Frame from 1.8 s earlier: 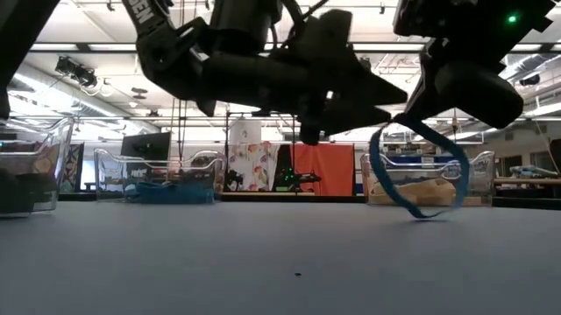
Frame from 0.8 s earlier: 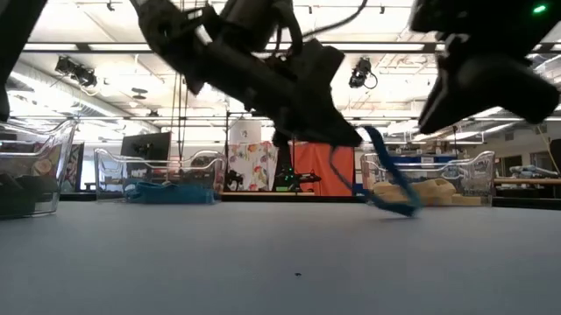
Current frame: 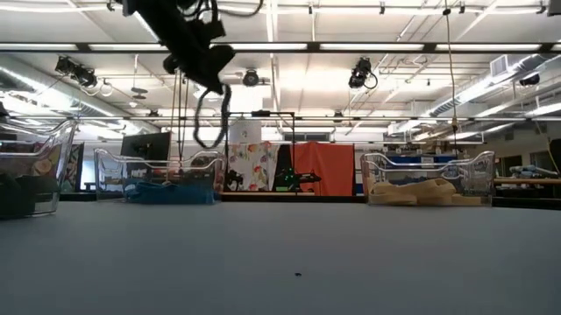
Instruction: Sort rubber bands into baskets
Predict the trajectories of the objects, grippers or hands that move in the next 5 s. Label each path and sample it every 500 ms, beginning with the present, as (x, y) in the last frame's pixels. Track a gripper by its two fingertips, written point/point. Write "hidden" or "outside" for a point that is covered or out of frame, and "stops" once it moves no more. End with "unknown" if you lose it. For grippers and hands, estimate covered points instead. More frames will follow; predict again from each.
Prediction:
blue rubber band: (212, 116) (183, 153) (166, 179) (162, 185) stops
blue rubber band: hidden hidden hidden hidden hidden (506, 152) (431, 142) (362, 123) (342, 97) (313, 87) (269, 100)
robot's left gripper: (224, 93)/(224, 93) (188, 130)/(189, 130) (167, 137)/(178, 139) (234, 104)/(241, 97) (268, 69)/(272, 57) (331, 82)/(336, 65) (344, 64)/(349, 44) (344, 63)/(350, 42) (337, 76)/(344, 64) (325, 72)/(325, 72) (274, 78)/(274, 78)
robot's right gripper: outside outside outside outside outside (538, 127)/(537, 127) (432, 109)/(432, 109) (358, 91)/(358, 90) (349, 61)/(350, 61) (349, 69)/(353, 71) (409, 135)/(412, 141)

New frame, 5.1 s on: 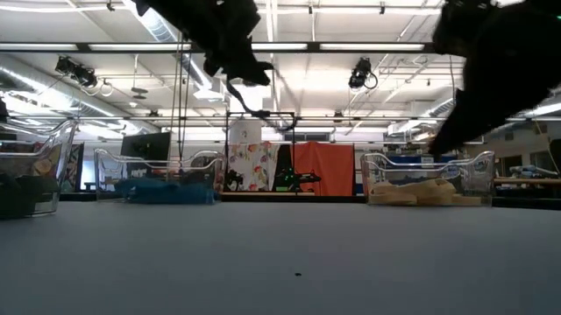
blue rubber band: (261, 103) (238, 129) (213, 140) (187, 156) (158, 180) stops
blue rubber band: hidden hidden hidden hidden hidden hidden hidden (522, 130) (456, 132) (387, 125) (362, 117)
robot's left gripper: (268, 83)/(268, 83) (237, 118)/(237, 118) (206, 134)/(206, 134) (165, 148)/(166, 149) (163, 145)/(174, 149) (185, 119)/(196, 117) (212, 129)/(215, 122) (230, 103)/(231, 90) (264, 105)/(261, 87) (303, 84)/(298, 68) (329, 71)/(327, 56)
robot's right gripper: (430, 149)/(430, 154) (550, 195)/(530, 199) outside outside outside outside outside outside (414, 104)/(413, 105) (347, 98)/(347, 99) (329, 86)/(329, 87)

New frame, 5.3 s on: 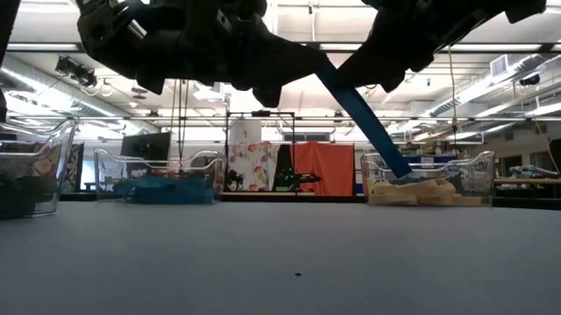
blue rubber band: (361, 117) (329, 132) (279, 135) (224, 136) (193, 145) (169, 158) (155, 177) (153, 182) stops
blue rubber band: hidden hidden hidden hidden hidden hidden hidden hidden (529, 178) (418, 166) (347, 141)
robot's left gripper: (326, 61)/(325, 58) (315, 79)/(315, 78) (258, 97)/(258, 97) (209, 107)/(210, 107) (169, 131)/(170, 131) (149, 139)/(157, 143) (153, 142)/(165, 145) (169, 139)/(180, 140) (187, 132)/(193, 130) (240, 92)/(241, 81) (287, 84)/(290, 69)
robot's right gripper: (329, 86)/(329, 87) (358, 118)/(356, 124) (446, 158)/(436, 161) outside outside outside outside outside (508, 153)/(508, 153) (386, 110)/(386, 110) (335, 87)/(335, 87)

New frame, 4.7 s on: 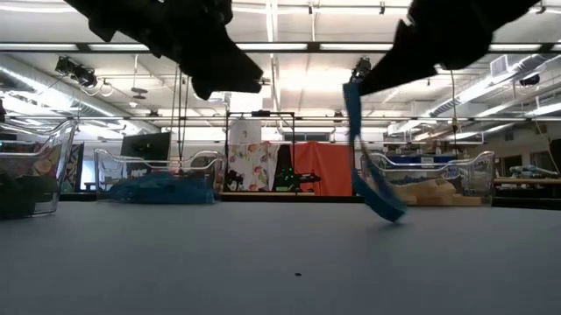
blue rubber band: (371, 156) (331, 131) (321, 128) (316, 128) (267, 123) (225, 126) (180, 147) (154, 172) (149, 179) stops
robot's left gripper: (259, 88)/(260, 75) (298, 90)/(302, 74) (308, 87)/(312, 74) (306, 88)/(306, 87) (281, 81)/(281, 81) (224, 86)/(224, 86) (186, 125)/(186, 125) (161, 138)/(166, 139) (178, 119)/(186, 117) (183, 56)/(182, 45) (160, 25)/(160, 24)
robot's right gripper: (358, 97)/(358, 97) (323, 80)/(323, 80) (310, 78)/(311, 78) (310, 78)/(310, 78) (326, 112)/(332, 113) (381, 162)/(382, 163) (380, 159)/(381, 160) (382, 157)/(382, 159) (377, 106)/(378, 111) (410, 13)/(410, 14) (424, 10)/(424, 10)

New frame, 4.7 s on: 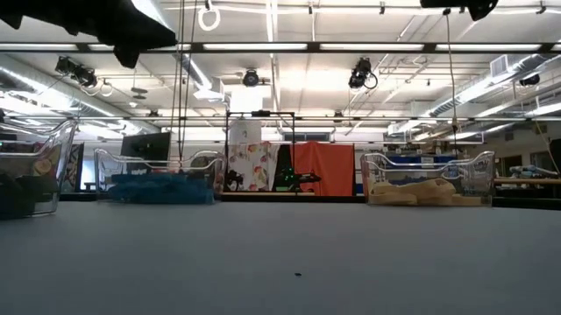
robot's left gripper: (178, 43)/(176, 38) (161, 32)/(160, 32) (155, 35)/(155, 34) (134, 45)/(134, 45) (138, 61)/(138, 61) (137, 60)/(137, 60) (139, 67)/(139, 67) stops
robot's right gripper: (421, 4)/(421, 4) (420, 22)/(420, 22) (410, 46)/(410, 47) (440, 41)/(440, 41) (441, 74)/(440, 74) (442, 80)/(442, 81) (445, 78)/(445, 79) (443, 80)/(441, 82) (430, 100)/(431, 102) (430, 101)/(431, 103) (428, 104)/(427, 105)

